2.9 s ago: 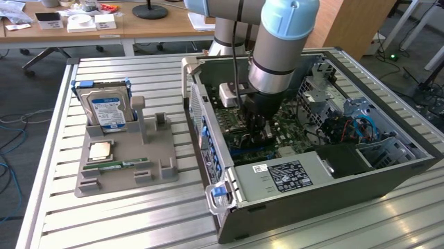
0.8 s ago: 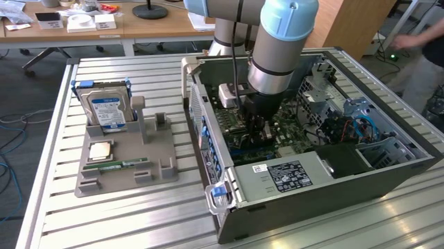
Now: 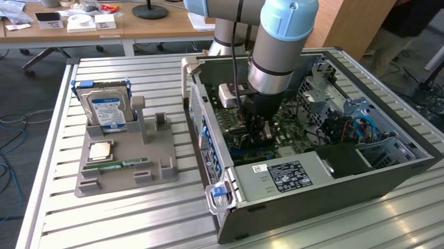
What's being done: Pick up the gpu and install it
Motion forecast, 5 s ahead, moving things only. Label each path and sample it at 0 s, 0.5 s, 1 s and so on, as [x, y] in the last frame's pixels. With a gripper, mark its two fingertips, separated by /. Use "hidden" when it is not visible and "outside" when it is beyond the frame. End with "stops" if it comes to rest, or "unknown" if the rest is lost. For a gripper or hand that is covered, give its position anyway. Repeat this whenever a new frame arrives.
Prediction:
gripper: [247, 137]/[249, 142] [247, 137]/[249, 142] [247, 137]/[249, 142] [246, 136]/[250, 143] [246, 132]/[251, 146] [245, 129]/[253, 148] [245, 127]/[253, 148] [246, 123]/[255, 144] [247, 117]/[257, 139] [249, 111]/[259, 133] [252, 102]/[262, 124]

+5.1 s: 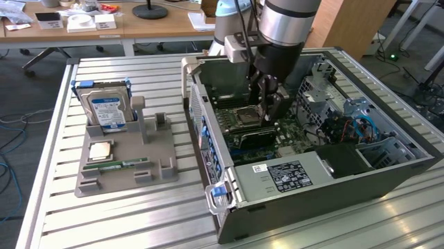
gripper: [252, 101]/[263, 122] [253, 97]/[264, 119] [253, 97]/[264, 119] [253, 97]/[264, 119] [253, 97]/[264, 119] [254, 102]/[261, 116] [256, 106]/[259, 113] [257, 109]/[257, 110] stops

